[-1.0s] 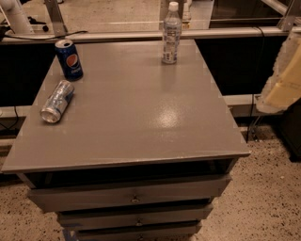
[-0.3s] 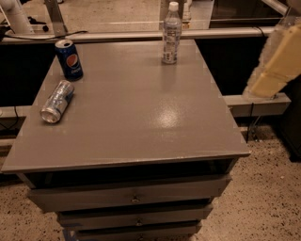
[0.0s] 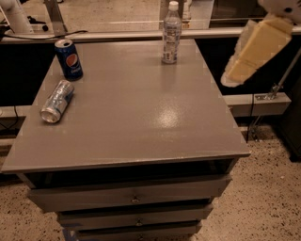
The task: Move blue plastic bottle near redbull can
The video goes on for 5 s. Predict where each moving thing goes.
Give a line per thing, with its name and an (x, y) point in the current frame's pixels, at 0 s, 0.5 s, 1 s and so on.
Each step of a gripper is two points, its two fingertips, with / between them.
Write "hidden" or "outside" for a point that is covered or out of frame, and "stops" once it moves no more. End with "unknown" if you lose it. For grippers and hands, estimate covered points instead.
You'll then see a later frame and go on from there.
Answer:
robot gripper: (226, 83)/(224, 78) (207, 75)/(209, 65) (200, 71)/(203, 60) (199, 70)/(203, 59) (190, 65)/(196, 54) (179, 59)/(185, 48) (168, 53)/(175, 42) (160, 50)/(168, 39) (154, 46)/(163, 35) (156, 41)/(162, 36) (154, 41)/(160, 35)

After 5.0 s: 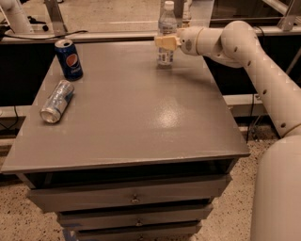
clear plastic water bottle: (167, 36) (158, 37) (148, 40) (140, 43) (124, 52) (109, 59) (94, 67) (83, 72) (78, 72) (78, 71) (78, 69)
robot gripper: (154, 41)/(160, 35) (146, 43)/(152, 35) (136, 48)/(142, 37) (127, 51)/(134, 40) (111, 59)/(118, 48) (97, 67)/(105, 54) (82, 75)/(91, 61) (71, 81)/(80, 66) (66, 82)/(73, 66) (66, 84)/(75, 65) (67, 90)/(77, 63)

